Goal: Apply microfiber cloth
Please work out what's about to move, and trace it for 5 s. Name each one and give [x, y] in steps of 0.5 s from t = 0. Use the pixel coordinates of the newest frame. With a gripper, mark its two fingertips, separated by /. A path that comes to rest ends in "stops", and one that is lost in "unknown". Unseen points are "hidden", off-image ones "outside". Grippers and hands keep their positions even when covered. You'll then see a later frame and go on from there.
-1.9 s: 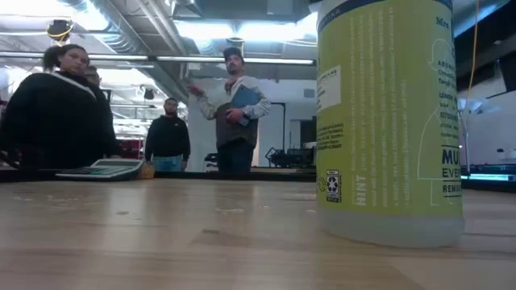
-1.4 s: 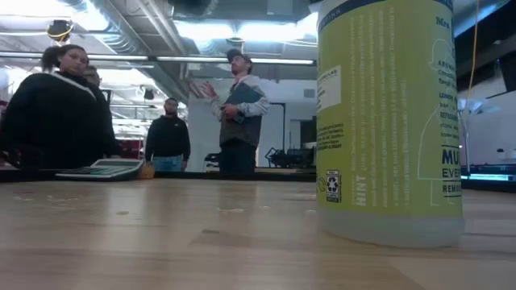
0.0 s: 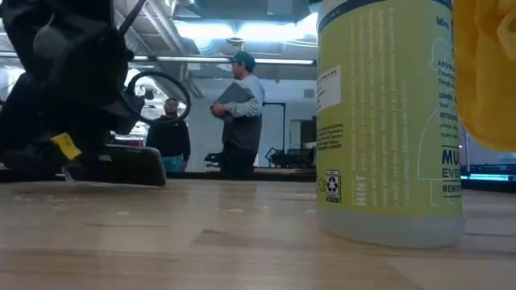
dark smartphone: [115, 165] [103, 175] [95, 181] [94, 181] [94, 181] [94, 181] [100, 183] [102, 185] [101, 186] [101, 186] [106, 186]
yellow microfiber cloth: [490, 69] [490, 69] [490, 71] [490, 76] [490, 85] [490, 88] [490, 89] [482, 57] [381, 29] [218, 37] [121, 91]
left gripper: [90, 168]/[84, 160] [65, 181]/[66, 169] [43, 145]/[54, 134] [35, 100]/[56, 95] [43, 156]/[63, 152] [52, 172]/[70, 169] [70, 178]/[78, 175] [57, 178]/[63, 176] [41, 179]/[48, 176] [42, 180]/[48, 178] [56, 180]/[61, 178]
right gripper: outside outside outside outside outside outside outside outside outside [179, 13]/[182, 8] [121, 74]/[124, 70]

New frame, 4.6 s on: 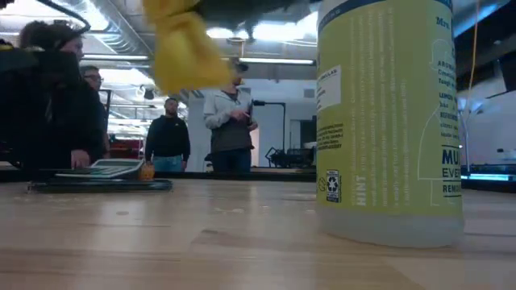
dark smartphone: [101, 186] [107, 186] [120, 187] [127, 187] [130, 187] [131, 187] [132, 187] [125, 187] [118, 188] [122, 187] [126, 186]
yellow microfiber cloth: [185, 42] [105, 103] [103, 145] [129, 150] [156, 145] [154, 137] [165, 158] [241, 166] [266, 166] stops
left gripper: [42, 180]/[48, 178] [60, 180]/[64, 178] [76, 180]/[81, 178] [82, 181]/[87, 178] [84, 181]/[89, 178] [84, 181]/[89, 178] [85, 181]/[89, 178] [70, 180]/[76, 176] [47, 172]/[58, 168] [52, 143]/[63, 139] [58, 115]/[68, 110]
right gripper: [179, 13]/[182, 8] [106, 89]/[110, 85] [118, 147]/[121, 143] [141, 154]/[144, 149] [163, 140]/[166, 136] [161, 127]/[165, 123] [172, 158]/[175, 154] [248, 162]/[252, 158] [273, 153]/[277, 150] [259, 132]/[263, 128] [244, 110]/[249, 107]

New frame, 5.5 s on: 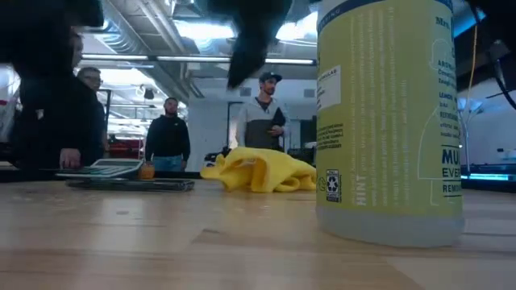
left gripper: [63, 87]/[73, 81] [136, 52]/[140, 49] [148, 72]/[152, 68] [143, 91]/[147, 87] [141, 96]/[144, 92] [135, 83]/[138, 79] stops
right gripper: [230, 89]/[235, 85] outside [431, 55]/[435, 50] [425, 68]/[429, 64] [413, 91]/[418, 86] [411, 95]/[416, 91] stops

